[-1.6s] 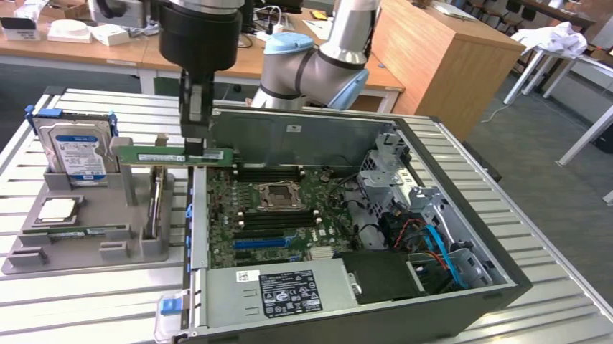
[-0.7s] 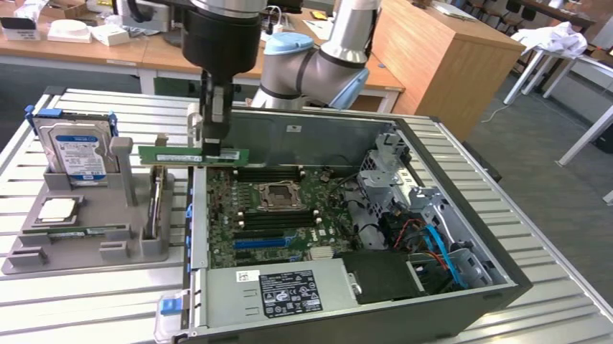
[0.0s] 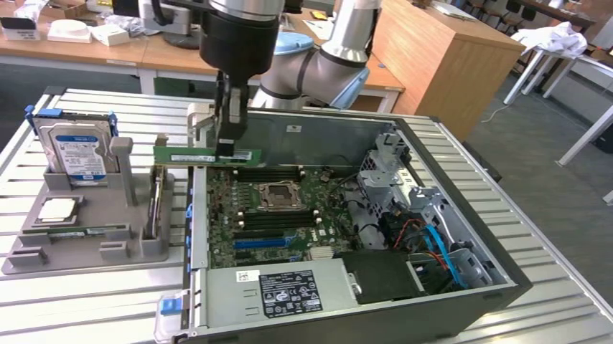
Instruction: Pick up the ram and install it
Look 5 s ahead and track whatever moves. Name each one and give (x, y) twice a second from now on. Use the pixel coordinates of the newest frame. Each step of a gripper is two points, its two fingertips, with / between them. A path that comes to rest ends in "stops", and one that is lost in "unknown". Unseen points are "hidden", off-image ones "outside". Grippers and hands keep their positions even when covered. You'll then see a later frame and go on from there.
green RAM stick: (208, 157) (229, 157) (246, 157) (254, 157) (263, 158) (271, 158) (279, 158) (287, 158) (295, 158) (301, 159) (304, 159)
gripper: (225, 153)/(225, 154) (247, 153)/(247, 154) (262, 154)/(262, 155) (271, 154)/(271, 155) (279, 154)/(279, 155) (286, 154)/(286, 155) (293, 154)/(293, 155) (301, 155)/(302, 155) (310, 155)/(310, 156) (317, 155)/(317, 156) (318, 155)/(319, 156)

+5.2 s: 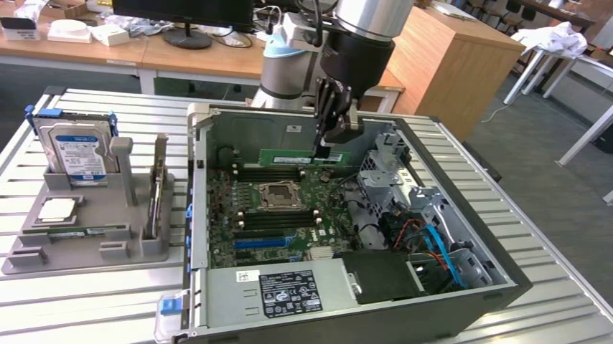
green RAM stick: (305, 159) (304, 157) (303, 154) (302, 151) (301, 149) (300, 148) (300, 147) (300, 148) (299, 150) (299, 153) (298, 156)
gripper: (318, 155)/(319, 156) (317, 153)/(318, 154) (316, 150)/(316, 150) (315, 147)/(315, 148) (314, 145)/(314, 145) (314, 144)/(314, 144) (314, 143)/(314, 144) (313, 144)/(314, 145) (312, 147)/(313, 148) (311, 151)/(312, 152) (311, 153)/(311, 154)

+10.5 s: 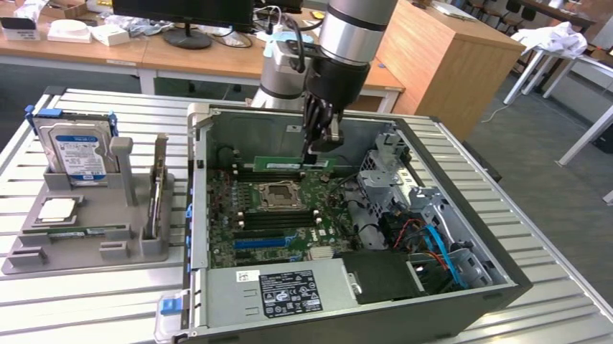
green RAM stick: (294, 165) (294, 166) (293, 167) (293, 168) (293, 169) (293, 170) (292, 173) (292, 176) (291, 179) stops
gripper: (307, 162)/(307, 163) (306, 164)/(306, 165) (306, 165)/(306, 166) (306, 165)/(306, 166) (306, 165)/(306, 166) (305, 167)/(305, 168) (304, 171)/(304, 171) (303, 174)/(303, 175) (303, 176)/(303, 177) stops

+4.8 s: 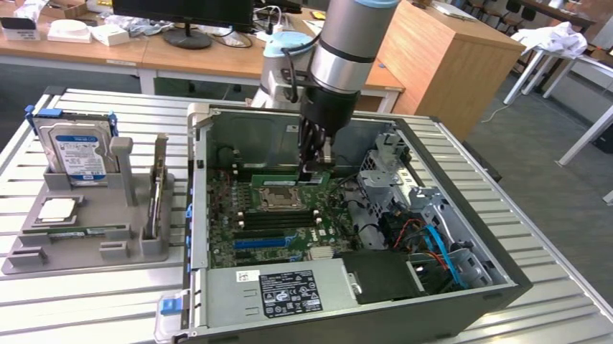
green RAM stick: (290, 182) (290, 184) (289, 185) (289, 186) (289, 188) (288, 190) (288, 191) (288, 193) stops
gripper: (302, 179)/(302, 180) (301, 180)/(302, 181) (301, 182)/(301, 182) (301, 183)/(301, 184) (300, 185)/(300, 186) (299, 187)/(300, 188) (299, 188)/(299, 189) (299, 190)/(299, 190) stops

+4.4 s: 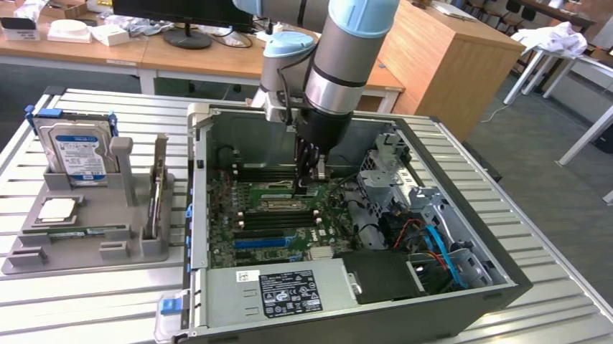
green RAM stick: (286, 195) (286, 196) (286, 198) (285, 199) (285, 201) (284, 203) stops

